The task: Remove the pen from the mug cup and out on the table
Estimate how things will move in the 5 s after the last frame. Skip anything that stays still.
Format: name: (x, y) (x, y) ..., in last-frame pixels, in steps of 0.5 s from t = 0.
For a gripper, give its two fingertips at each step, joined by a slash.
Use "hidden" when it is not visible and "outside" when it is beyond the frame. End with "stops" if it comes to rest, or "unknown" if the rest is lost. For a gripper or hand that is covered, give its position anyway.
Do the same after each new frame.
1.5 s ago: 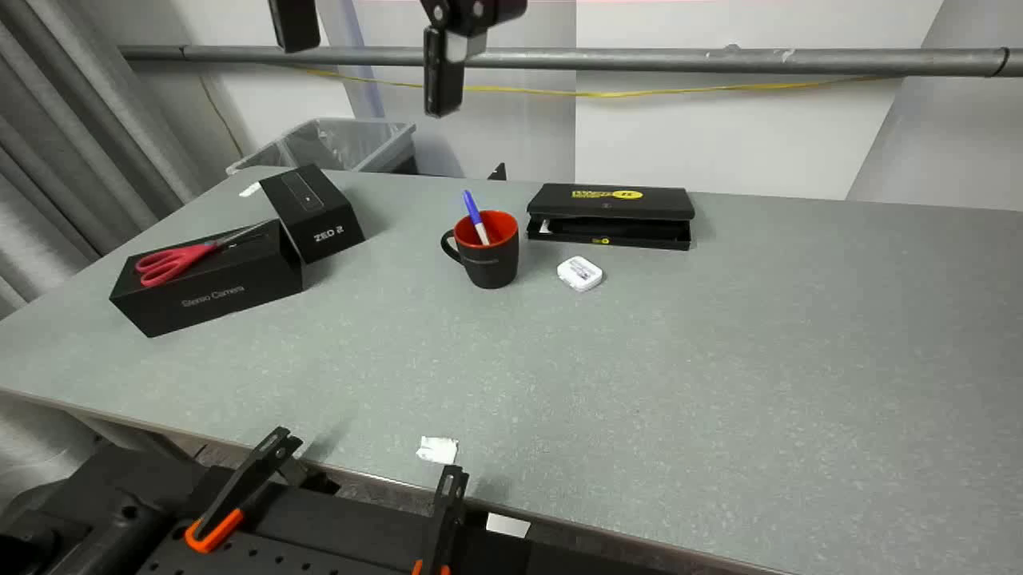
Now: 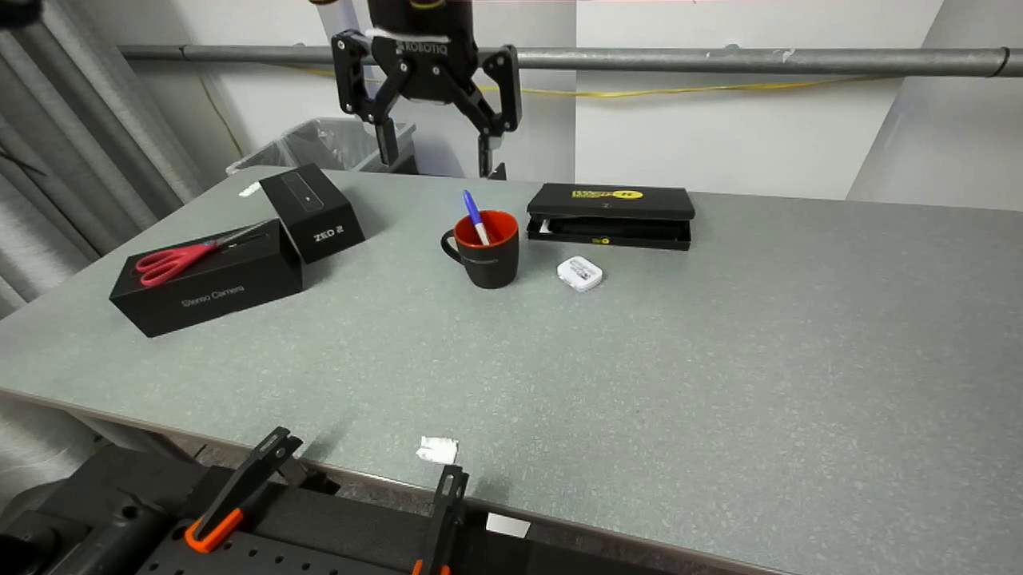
white pen with blue cap: (481, 230) (481, 230) (481, 230) (481, 230) (481, 230) (481, 230) (481, 230) (481, 230) (477, 215) (436, 206) (372, 201)
black two-finger gripper: (390, 161)/(484, 176) (406, 171)/(490, 182) (423, 181)/(495, 188) (422, 192)/(491, 196) (419, 203)/(486, 204) (428, 204)/(495, 203) (444, 207)/(493, 206) (461, 209)/(488, 209) (464, 188)/(482, 188) (426, 171)/(442, 172) (361, 158)/(379, 160)

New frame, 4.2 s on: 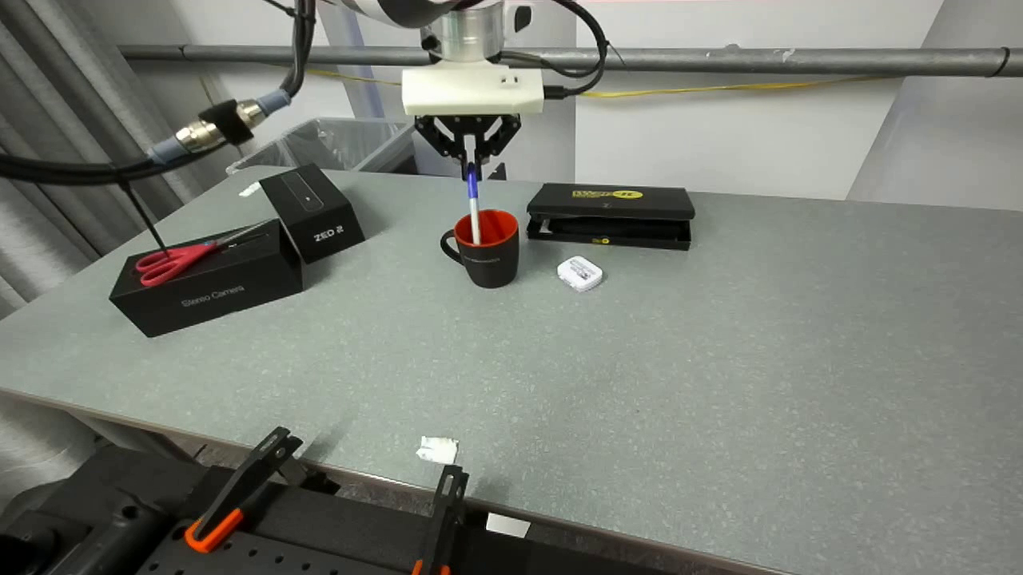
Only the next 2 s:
white pen with blue cap: (475, 209) (411, 204) (369, 246) (374, 316) (385, 331)
black two-finger gripper: (465, 179)/(480, 179) (400, 166)/(417, 167) (358, 205)/(375, 206) (359, 279)/(383, 277) (366, 294)/(400, 289)

